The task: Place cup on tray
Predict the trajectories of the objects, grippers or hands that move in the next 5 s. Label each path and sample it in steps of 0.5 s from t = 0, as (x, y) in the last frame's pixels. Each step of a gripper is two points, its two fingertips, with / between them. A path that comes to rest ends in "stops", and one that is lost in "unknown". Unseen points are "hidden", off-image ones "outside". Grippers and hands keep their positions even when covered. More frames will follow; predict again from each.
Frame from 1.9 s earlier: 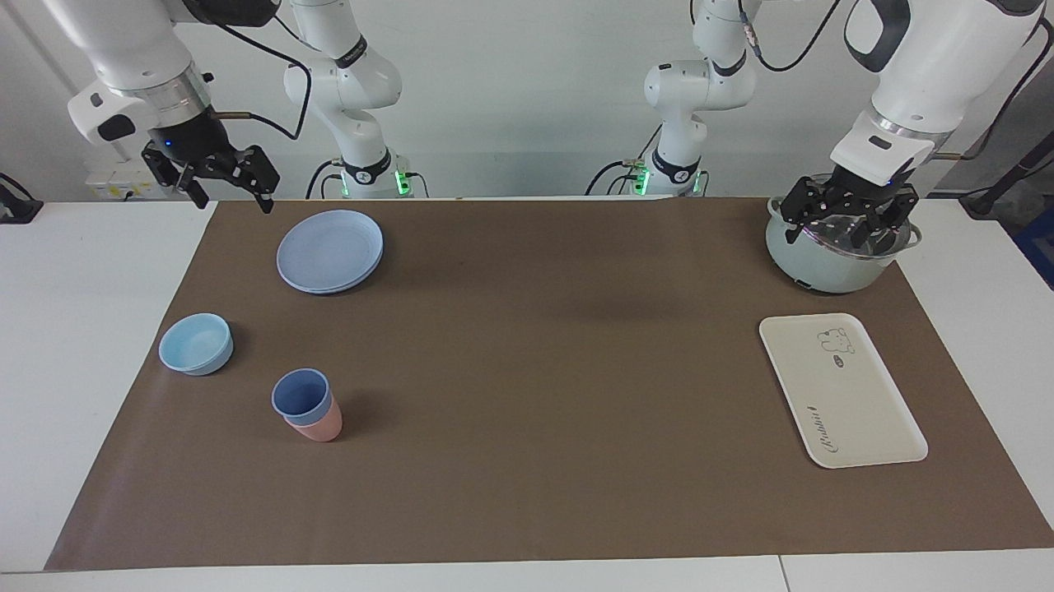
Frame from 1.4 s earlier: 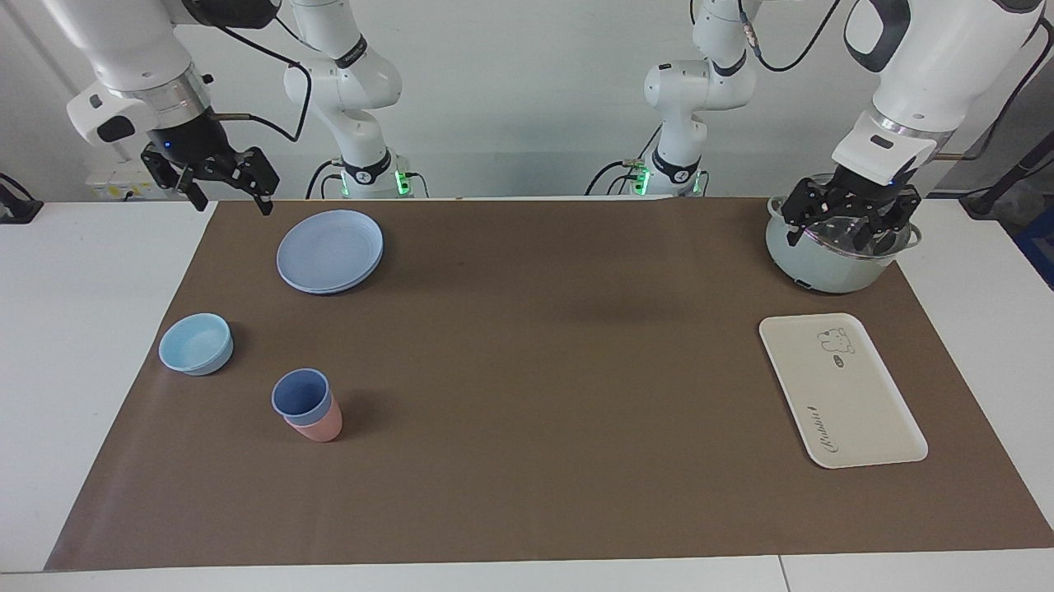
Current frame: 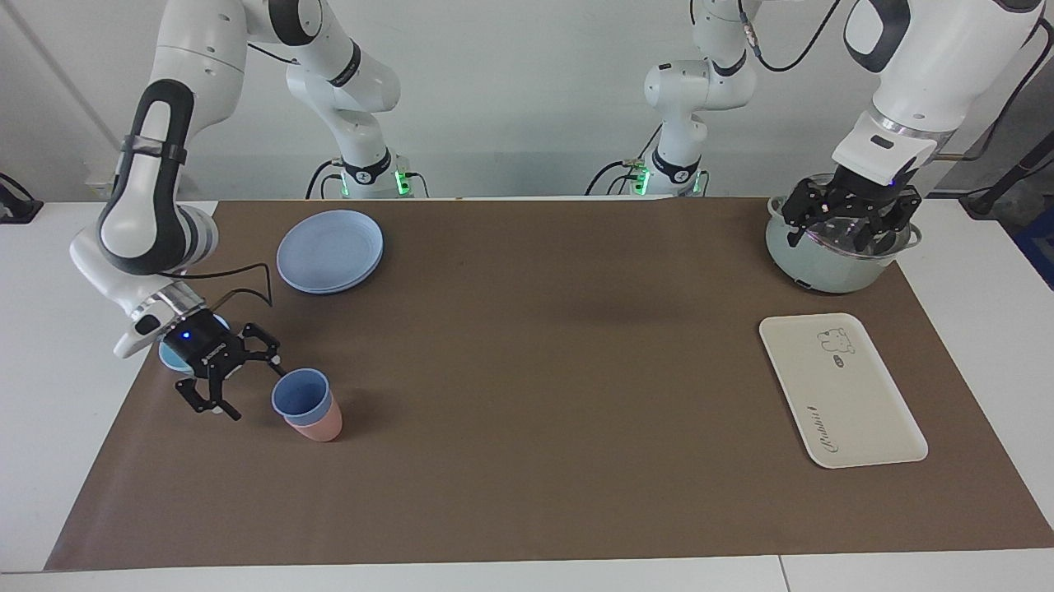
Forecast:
blue cup: (305, 401) (305, 401) (305, 401) (305, 401) (305, 401) (307, 399) (365, 370) (482, 332) (522, 317) (535, 310) (540, 306)
pink cup: (311, 411) (311, 411) (311, 411) (311, 411) (311, 411) (314, 409) (366, 382) (473, 349) (508, 338) (514, 330) (516, 326)
robot's left gripper: (796, 242)/(857, 246) (796, 242)/(857, 246) (796, 242)/(857, 246) (796, 243)/(858, 247) (796, 243)/(858, 247) (796, 243)/(858, 247) (765, 242)/(827, 249) (727, 239)/(787, 247) (654, 254)/(702, 266) (583, 275)/(620, 291) (567, 300)/(601, 313)
robot's right gripper: (243, 419)/(287, 380) (270, 426)/(311, 387) (285, 426)/(326, 389) (291, 430)/(333, 393) (301, 433)/(344, 398) (300, 433)/(338, 402) (356, 404)/(393, 370) (480, 366)/(509, 334) (503, 355)/(526, 325) (514, 348)/(535, 319) (516, 343)/(536, 314)

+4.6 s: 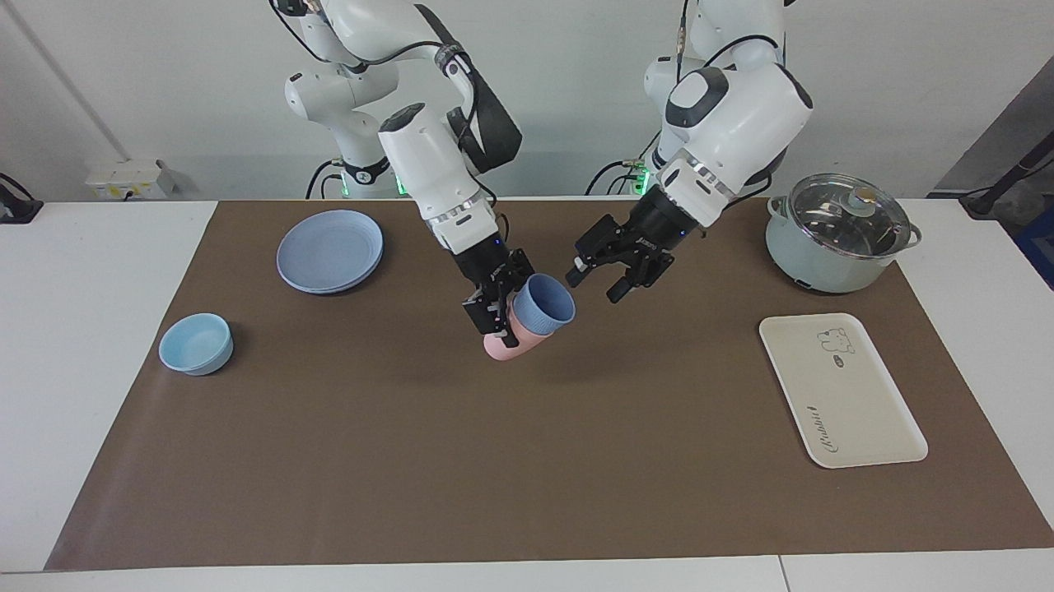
blue cup: (537, 309) (540, 306) (542, 304) (547, 300) (581, 303) (709, 323) (820, 326) (867, 338) (866, 359) (864, 369) (866, 372)
pink cup: (516, 329) (516, 326) (516, 324) (516, 325) (511, 326) (471, 332) (405, 348) (390, 352) (386, 352) (338, 362) (285, 379)
robot's left gripper: (575, 281)/(612, 297) (565, 300)/(600, 313) (549, 301)/(574, 309) (561, 306)/(563, 307) (584, 298)/(586, 299) (744, 317)/(746, 317) (858, 316)/(860, 316) (902, 330)/(905, 330) (890, 356)/(893, 355) (888, 369)/(903, 365) (844, 348)/(892, 342)
robot's right gripper: (515, 347)/(536, 317) (516, 343)/(536, 314) (517, 342)/(537, 313) (516, 342)/(536, 313) (517, 343)/(537, 313) (463, 357)/(494, 327) (389, 376)/(433, 343) (389, 376)/(433, 343) (374, 381)/(420, 347) (312, 381)/(361, 346) (269, 407)/(313, 369)

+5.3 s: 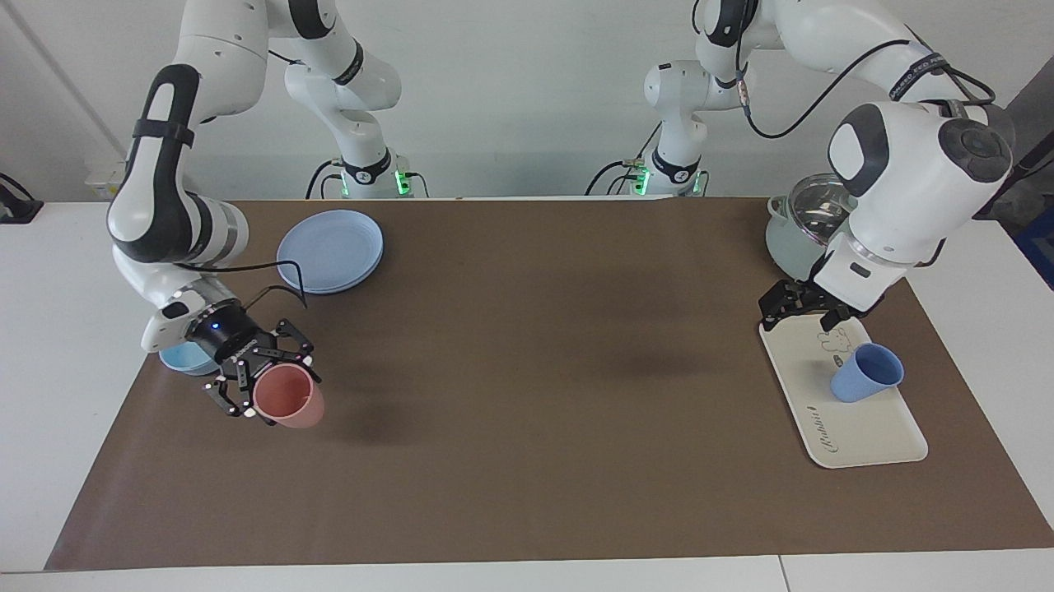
pink cup: (290, 396) (293, 411) (306, 409) stops
robot's left gripper: (771, 326)/(825, 326) (780, 243)/(838, 244) (778, 224)/(836, 226) (799, 226)/(859, 226) (807, 226)/(866, 226) (824, 227)/(882, 225) (809, 227)/(865, 228) (804, 228)/(860, 228) (794, 229)/(850, 230) stops
robot's right gripper: (278, 423)/(320, 384) (284, 438)/(321, 400) (297, 435)/(333, 400) (298, 433)/(336, 398) (289, 432)/(333, 394) (258, 406)/(308, 367) (234, 359)/(289, 324) (249, 329)/(307, 314) (262, 266)/(322, 263) (227, 210)/(290, 210) (208, 213)/(268, 212)

